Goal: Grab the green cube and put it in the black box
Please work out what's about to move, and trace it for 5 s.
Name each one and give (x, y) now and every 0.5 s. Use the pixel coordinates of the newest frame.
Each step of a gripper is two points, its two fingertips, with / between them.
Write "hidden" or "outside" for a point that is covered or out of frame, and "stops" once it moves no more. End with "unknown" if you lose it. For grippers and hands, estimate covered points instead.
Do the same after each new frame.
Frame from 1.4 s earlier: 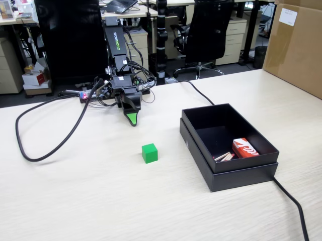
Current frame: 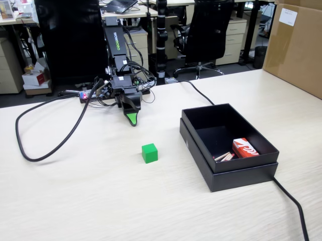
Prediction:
green cube: (150, 153) (150, 153) (150, 153) (150, 153) (150, 153) (150, 153) (149, 152) (182, 122) (215, 91) (213, 116) (210, 133)
black robot gripper: (134, 126)/(135, 125) (134, 126)/(135, 125) (131, 122)/(136, 117) (136, 114)/(141, 116) (145, 149)/(148, 152) (147, 156)/(151, 164) (147, 155)/(146, 163) (178, 127)/(182, 131) (208, 99)/(218, 99) (207, 123)/(215, 125) (208, 141)/(219, 139)

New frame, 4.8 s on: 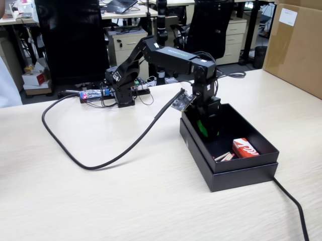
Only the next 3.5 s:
black robot gripper: (207, 137)/(213, 140) (203, 119)/(219, 115) (174, 103)/(187, 93) (151, 108)/(158, 98) (142, 117)/(146, 112) (133, 127)/(134, 125) stops

